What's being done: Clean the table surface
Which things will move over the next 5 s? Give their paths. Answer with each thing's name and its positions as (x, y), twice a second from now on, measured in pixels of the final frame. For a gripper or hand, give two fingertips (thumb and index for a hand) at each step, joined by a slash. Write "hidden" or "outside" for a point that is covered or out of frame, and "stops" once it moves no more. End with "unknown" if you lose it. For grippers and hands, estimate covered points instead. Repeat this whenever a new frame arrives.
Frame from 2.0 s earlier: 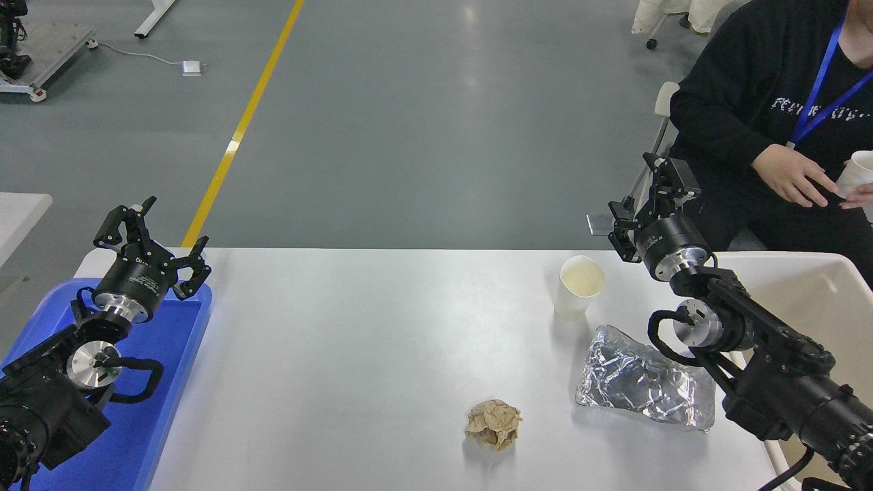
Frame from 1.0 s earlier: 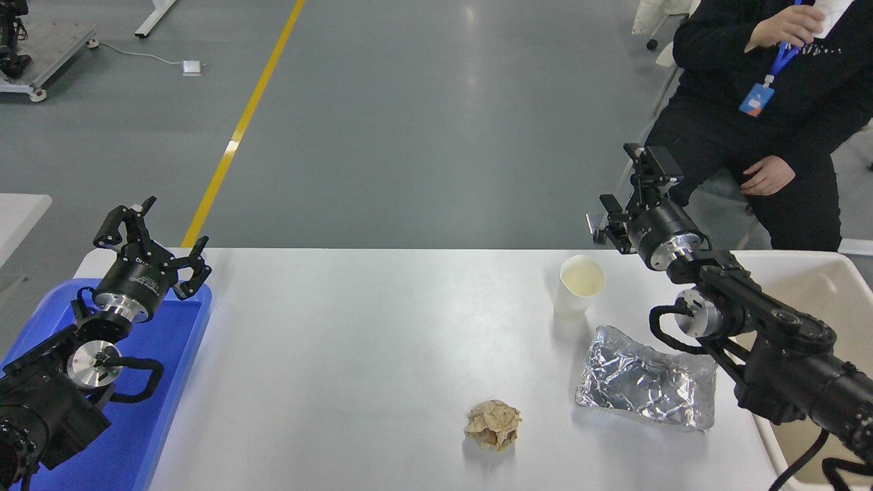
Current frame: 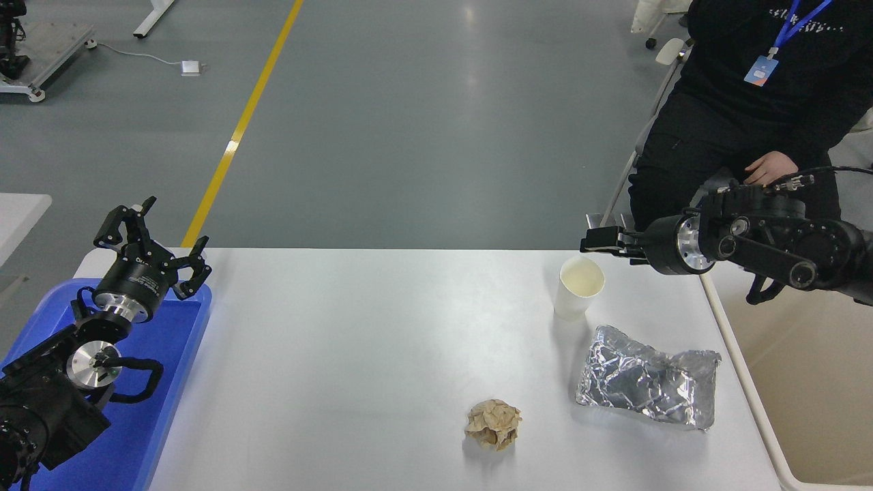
cream paper cup: (578, 288) (578, 288) (578, 288) (576, 288) (576, 285) (587, 257) (674, 181) (780, 90) (841, 193) (861, 307) (857, 364)
robot's right gripper: (578, 245)/(623, 257) (571, 277)/(619, 278) (575, 281)/(623, 281) (586, 291)/(586, 291) (593, 286)/(593, 286) (607, 256)/(607, 256) (706, 172)/(706, 172) (817, 89)/(817, 89) (871, 198)/(871, 198) outside (864, 354)/outside

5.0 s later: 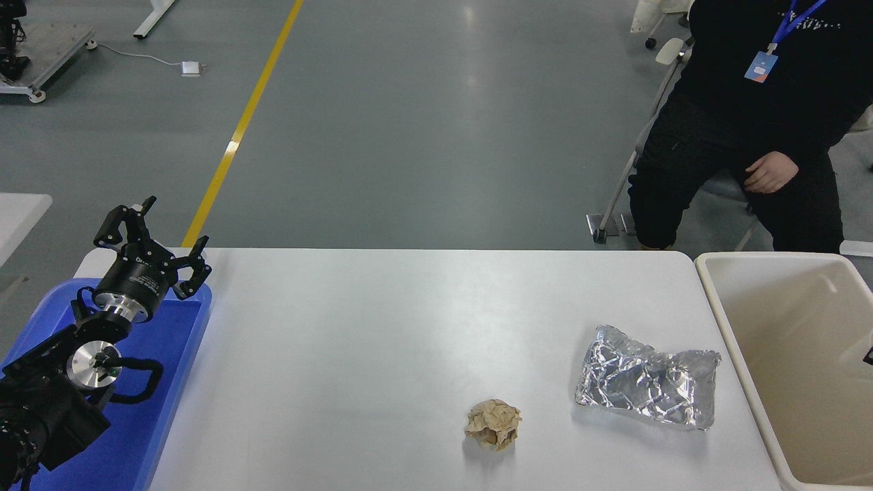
cream paper cup: (858, 363) (812, 417) hidden hidden hidden hidden hidden hidden hidden hidden hidden
robot's right gripper: (865, 354)/outside outside (862, 322)/outside (737, 210)/(718, 259) (643, 180)/(601, 219) (641, 177)/(593, 211) (655, 178)/(632, 223) (678, 264)/(709, 290) (685, 371)/(729, 378) (671, 386)/(716, 393) (689, 392)/(689, 392)

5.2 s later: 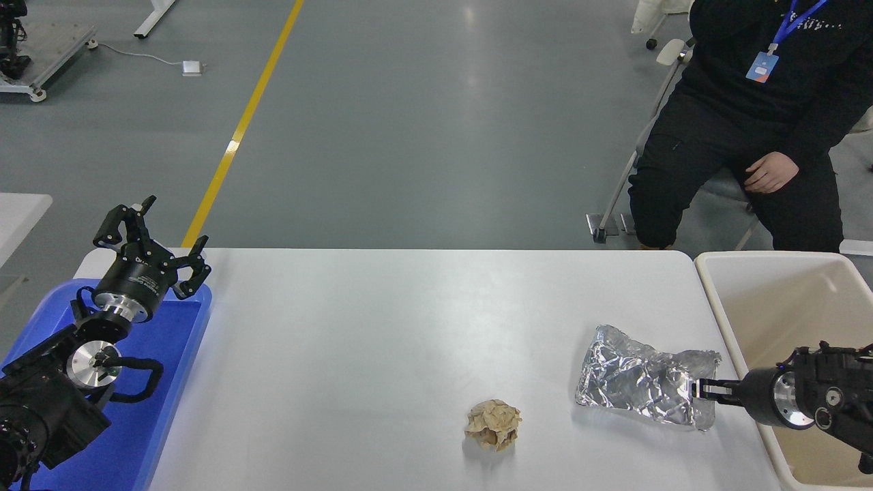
crumpled silver foil: (647, 379) (691, 375) (794, 311) (840, 261) (839, 265) (809, 303) (798, 330) hidden hidden hidden hidden
left hand: outside outside outside outside outside outside outside (778, 12)/(790, 19) (750, 36)/(757, 51) stops
robot's right gripper: (696, 387)/(696, 387) (738, 366)/(738, 366) (855, 302)/(855, 302) outside outside outside (839, 344)/outside (822, 325)/(858, 373) (724, 208)/(718, 258) (634, 177)/(604, 222) (608, 188)/(575, 230)

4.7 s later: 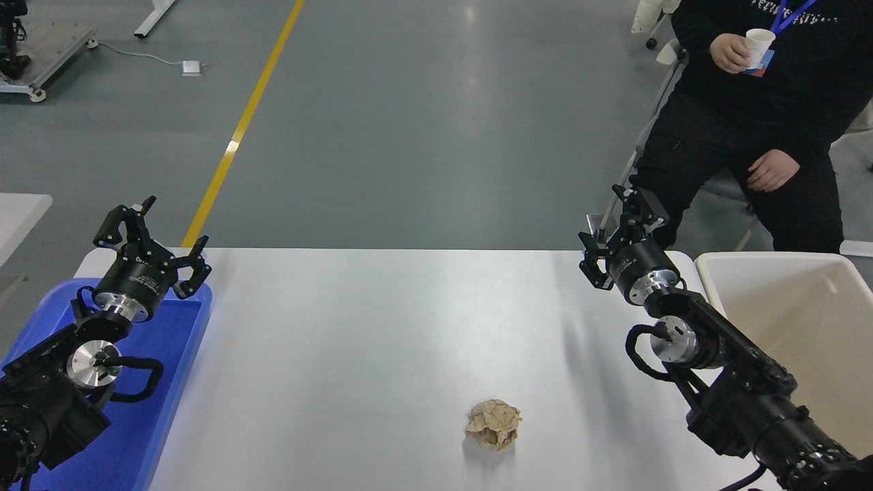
crumpled brown paper ball: (494, 424) (494, 424) (494, 424) (494, 424) (494, 424) (494, 424) (494, 424) (494, 424) (492, 424) (491, 417) (538, 388)
white drinking cup: (757, 48) (756, 48) (753, 36) (760, 25) (764, 24) (769, 23) (772, 25) (772, 26) (772, 26) (772, 26) (783, 10)
left hand: (746, 38)/(750, 55) (745, 38)/(750, 53) (743, 28)/(747, 42) (749, 19)/(754, 30) (753, 19)/(758, 29) (758, 17)/(765, 28) (761, 18)/(768, 29) (761, 19)/(769, 30) (761, 19)/(768, 30) (761, 19)/(768, 30) (770, 2)/(780, 13)
robot's right gripper: (618, 184)/(585, 226) (608, 189)/(575, 230) (626, 179)/(595, 223) (584, 235)/(606, 264) (594, 371)/(632, 374) (555, 424)/(594, 420) (507, 417)/(546, 414) (475, 427)/(515, 424) (472, 425)/(483, 424) (485, 421)/(485, 421) (566, 372)/(566, 372)

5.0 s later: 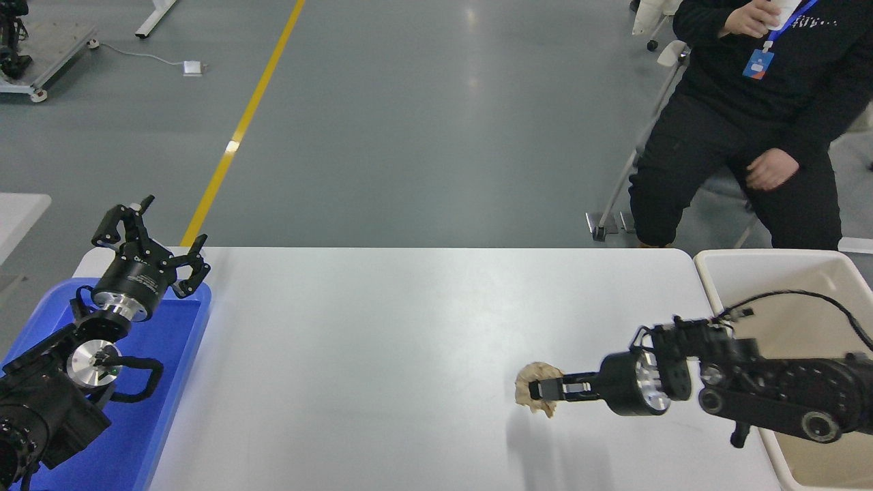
crumpled brown paper ball: (539, 387) (699, 316) (793, 263) (841, 256) (845, 290) (830, 318) hidden hidden hidden hidden hidden
white drinking cup: (783, 10) hidden hidden hidden hidden (780, 1) (755, 50) (746, 117) (757, 170) (751, 194) (742, 197)
left hand: (771, 1)/(780, 12) (756, 0)/(753, 1) outside outside outside (768, 0)/(782, 4) (746, 41)/(750, 56) (737, 102)/(736, 127) (739, 159)/(736, 182) (698, 154)/(702, 173) (697, 56)/(702, 39)
right hand: (747, 168)/(746, 183) (749, 169)/(747, 185) (748, 168)/(746, 183) (748, 169)/(746, 185) (749, 170)/(747, 185) (749, 169)/(747, 184) (752, 147)/(747, 165) (751, 142)/(739, 160) (754, 180)/(742, 194) (752, 205)/(741, 218) (739, 208)/(727, 220)
robot's right gripper: (570, 370)/(570, 370) (721, 311)/(721, 311) (808, 257)/(808, 257) (856, 245)/(856, 245) (838, 295)/(838, 295) (802, 304)/(841, 341) (802, 301)/(840, 345) (834, 293)/(872, 339) (834, 206)/(824, 257) (713, 172)/(676, 215) (645, 179)/(604, 214)

